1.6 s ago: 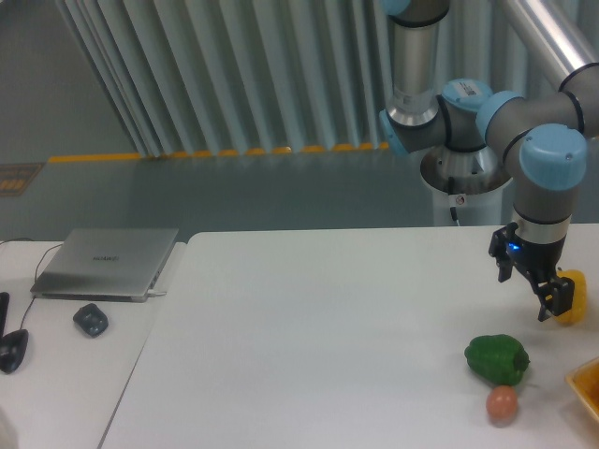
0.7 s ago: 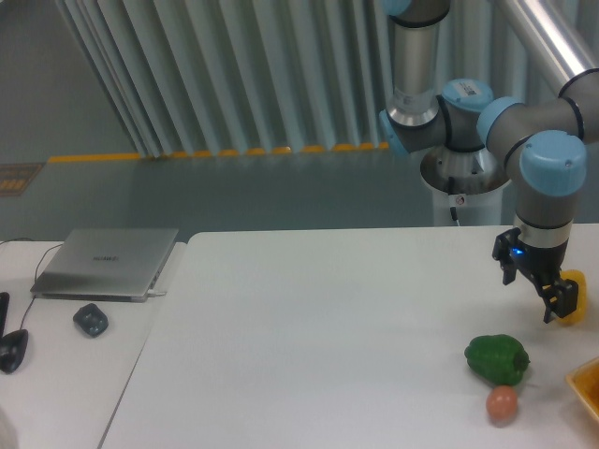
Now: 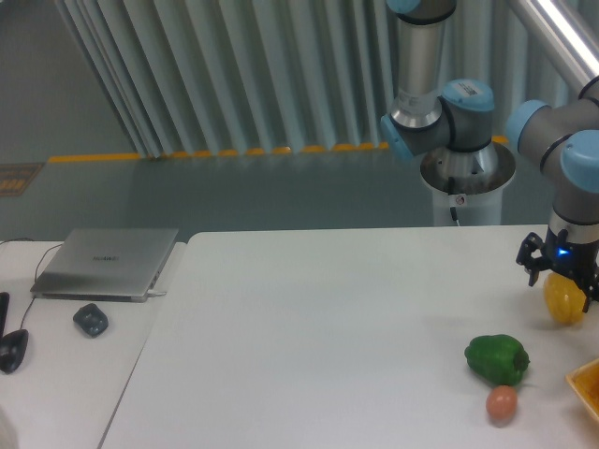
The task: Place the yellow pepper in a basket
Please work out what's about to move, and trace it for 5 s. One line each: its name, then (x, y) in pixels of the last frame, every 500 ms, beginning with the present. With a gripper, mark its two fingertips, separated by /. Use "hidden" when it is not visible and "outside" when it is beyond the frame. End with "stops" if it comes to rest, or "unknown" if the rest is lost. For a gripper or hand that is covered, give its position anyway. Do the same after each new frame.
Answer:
yellow pepper: (565, 299) (565, 299) (565, 299) (565, 299) (565, 299) (565, 299) (567, 300) (573, 299) (573, 293) (577, 283) (595, 286)
gripper: (587, 307)/(537, 283) (597, 298)/(544, 283) outside/(554, 282) outside/(547, 290) outside/(546, 290) (597, 303)/(544, 289) outside/(547, 288) (591, 301)/(560, 292) (589, 296)/(564, 288) (585, 283)/(560, 274) outside

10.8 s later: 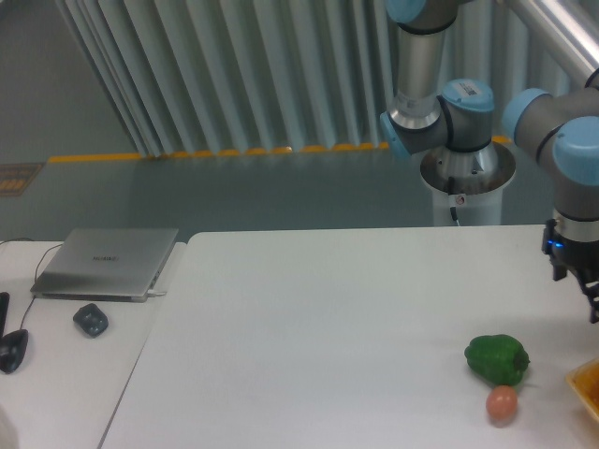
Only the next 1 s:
gripper: (597, 319)/(561, 282) (523, 318)/(499, 277) (530, 321)/(506, 282)

